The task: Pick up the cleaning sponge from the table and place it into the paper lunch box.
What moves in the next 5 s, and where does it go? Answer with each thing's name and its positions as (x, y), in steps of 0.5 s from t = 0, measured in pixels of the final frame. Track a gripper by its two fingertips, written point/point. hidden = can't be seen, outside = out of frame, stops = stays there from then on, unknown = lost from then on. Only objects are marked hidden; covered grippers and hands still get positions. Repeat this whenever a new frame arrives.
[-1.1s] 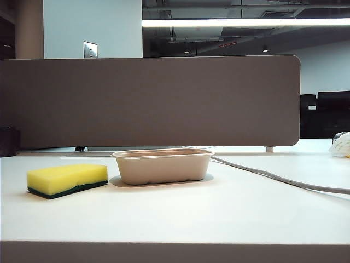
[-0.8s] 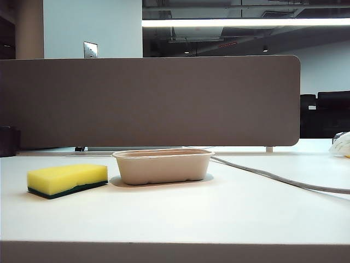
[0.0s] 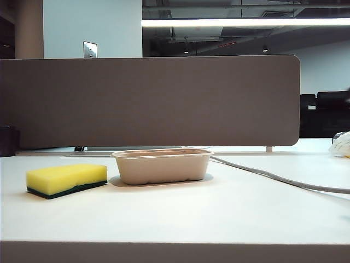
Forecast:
yellow and green sponge: (67, 181) (67, 181) (67, 181) (67, 181) (67, 181) (67, 181) (77, 154) (95, 106) (129, 106) (159, 126) (166, 155)
robot's left gripper: outside outside (21, 98)/(56, 79) (62, 149)/(94, 145) (46, 169)/(75, 175) (49, 183)/(77, 188) (63, 181)/(65, 181) (75, 114)/(77, 114) (139, 107)/(140, 107) (147, 130)/(150, 130) (139, 114)/(157, 111)
robot's right gripper: (345, 94)/(345, 94) (317, 125)/(317, 125) (316, 137)/(316, 137) stops

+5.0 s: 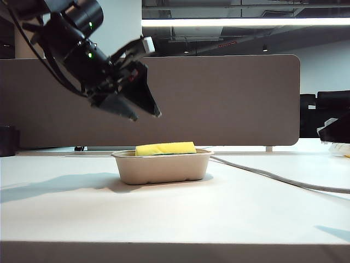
robot's left gripper: (138, 118)/(159, 115) outside outside outside outside outside outside outside outside stops
robot's right gripper: (317, 137)/(317, 137) (340, 116)/(340, 116) outside stops

